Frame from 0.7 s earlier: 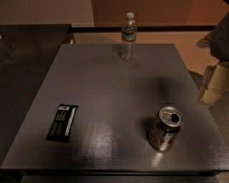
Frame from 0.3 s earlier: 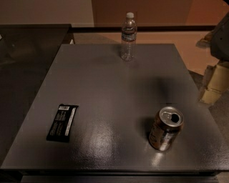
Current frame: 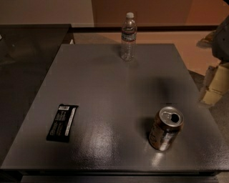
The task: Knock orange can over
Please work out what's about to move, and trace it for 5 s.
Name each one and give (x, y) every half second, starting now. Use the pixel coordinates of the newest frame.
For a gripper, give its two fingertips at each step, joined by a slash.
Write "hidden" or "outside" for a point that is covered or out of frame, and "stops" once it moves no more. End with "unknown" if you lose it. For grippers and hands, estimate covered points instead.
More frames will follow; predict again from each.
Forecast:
orange soda can: (166, 129) (166, 129) (166, 129) (166, 129) (166, 129) (166, 129) (166, 129) (167, 125) (168, 116) (172, 105) (180, 99)
robot gripper: (198, 44)/(204, 105) (199, 52)/(206, 115) (197, 66)/(205, 133) (192, 77)/(200, 145) (182, 87)/(190, 155) (172, 95)/(177, 161) (164, 100)/(167, 158) (164, 105)/(161, 143) (163, 100)/(159, 128) (165, 93)/(161, 116) (171, 89)/(168, 109)

